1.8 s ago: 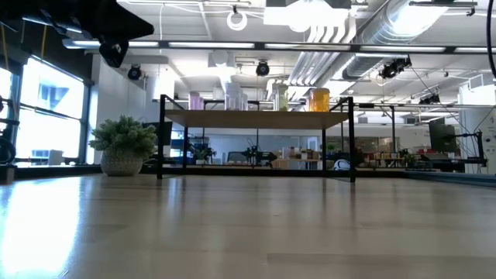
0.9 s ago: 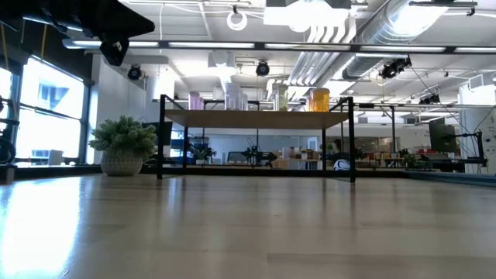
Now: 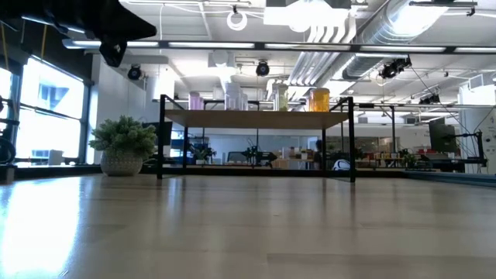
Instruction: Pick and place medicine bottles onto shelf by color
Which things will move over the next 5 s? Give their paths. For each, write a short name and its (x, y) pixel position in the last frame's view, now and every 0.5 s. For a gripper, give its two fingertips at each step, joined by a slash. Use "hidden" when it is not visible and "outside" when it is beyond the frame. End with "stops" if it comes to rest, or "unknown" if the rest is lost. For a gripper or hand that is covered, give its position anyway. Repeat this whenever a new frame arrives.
pink medicine bottle: hidden hidden (361, 107) (277, 91) (215, 78) (204, 73) (194, 68) (194, 69) (194, 70) (195, 67) (195, 65)
robot's left gripper: (156, 30)/(156, 30) (157, 34)/(155, 28) (155, 29)/(147, 16) (155, 28)/(146, 16) (157, 43)/(147, 31) (180, 46)/(169, 32) (195, 59)/(187, 46) (206, 63)/(200, 51) (207, 62)/(202, 51) (206, 61)/(202, 52) (206, 58)/(202, 50)
robot's right gripper: outside outside (440, 144)/(437, 150) (260, 113)/(267, 123) (187, 83)/(194, 94) (182, 72)/(188, 80) (186, 82)/(192, 88) (185, 81)/(191, 87) (186, 83)/(192, 89) (186, 83)/(192, 89) (193, 78)/(203, 90)

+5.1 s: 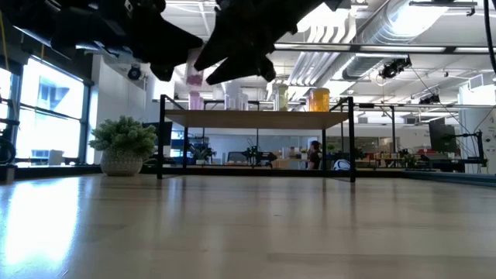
pink medicine bottle: (195, 64) (189, 71) (187, 83) (190, 97) stops
robot's left gripper: (206, 55)/(203, 47) (192, 38)/(195, 34) (188, 78)/(194, 75) (190, 89)/(196, 87) (191, 91)/(196, 89) (188, 91)/(198, 88) (184, 74)/(195, 69) (179, 48)/(186, 39) (170, 32)/(172, 20) (169, 21)/(171, 4) (134, 4)/outside
robot's right gripper: (197, 71)/(207, 83) (224, 31)/(231, 43) (230, 26)/(238, 36) (231, 27)/(239, 37) (231, 28)/(239, 38) (233, 31)/(241, 40) (234, 32)/(242, 41) (236, 35)/(244, 43) (236, 35)/(244, 43) (236, 35)/(244, 44) (242, 42)/(249, 49)

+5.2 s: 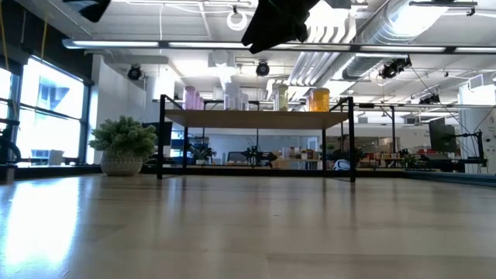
robot's right gripper: (244, 45)/(251, 52) (244, 44)/(251, 52) (245, 45)/(252, 53) (246, 46)/(253, 54) (246, 47)/(254, 55) (246, 47)/(254, 54) (246, 46)/(253, 54) (247, 46)/(254, 55) (248, 48)/(255, 56) (257, 57)/(264, 64) (272, 65)/(278, 74)

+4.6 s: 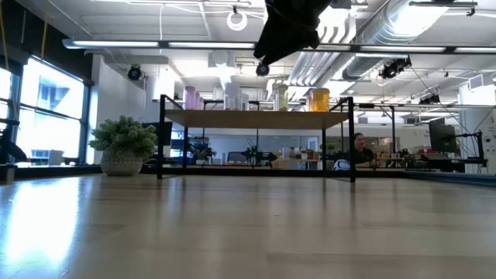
amber medicine bottle: hidden hidden hidden (38, 160) (88, 160) (137, 150) (203, 106) (253, 48) (280, 17) (282, 12) (283, 12)
robot's left gripper: outside outside outside (59, 150)/(6, 148) (102, 151)/(69, 150) (147, 144)/(121, 143) (214, 104)/(195, 103) (252, 49)/(240, 43) (275, 14)/(269, 6) (278, 9)/(272, 2) (278, 9)/(272, 1)
robot's right gripper: (257, 58)/(265, 64) (274, 61)/(279, 72) (302, 47)/(303, 63) (337, 17)/(328, 42) (350, 5)/(333, 49) (359, 35)/(339, 58) (342, 27)/(333, 47) (295, 7)/(293, 34) (287, 17)/(287, 43) (286, 17)/(285, 37) (286, 18)/(285, 36)

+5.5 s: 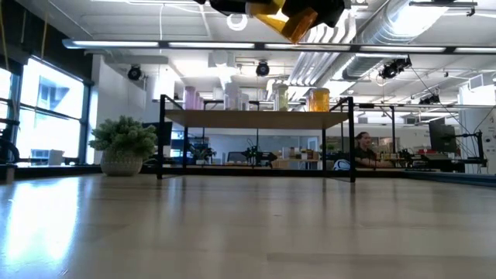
amber medicine bottle: (284, 12) (298, 9) (312, 2) (363, 3) (366, 32) (359, 61) (341, 77) (329, 87) (322, 92) (318, 95) (317, 96)
robot's left gripper: (279, 10)/(272, 0) (275, 10)/(269, 5) (253, 12)/(247, 10) (242, 19)/(232, 9) (247, 46)/(245, 38) (242, 38)/(242, 33) (225, 47)/(223, 35) (219, 55)/(215, 44) stops
robot's right gripper: (286, 18)/(286, 36) (299, 16)/(297, 33) outside/(317, 10) outside (367, 49)/(376, 51) (348, 64)/(360, 70) (326, 79)/(341, 83) (314, 94)/(331, 96) (308, 95)/(324, 97) (305, 101)/(321, 104) (302, 104)/(320, 106)

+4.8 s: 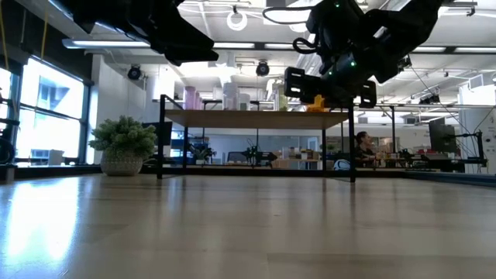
robot's right gripper: (304, 103)/(319, 106) (303, 103)/(321, 106) (296, 94)/(315, 96) (297, 94)/(316, 96) (301, 86)/(319, 87) (301, 93)/(320, 93) (301, 92)/(323, 93) (303, 92)/(324, 92) (305, 85)/(327, 83) (310, 82)/(332, 76) (309, 82)/(331, 76)

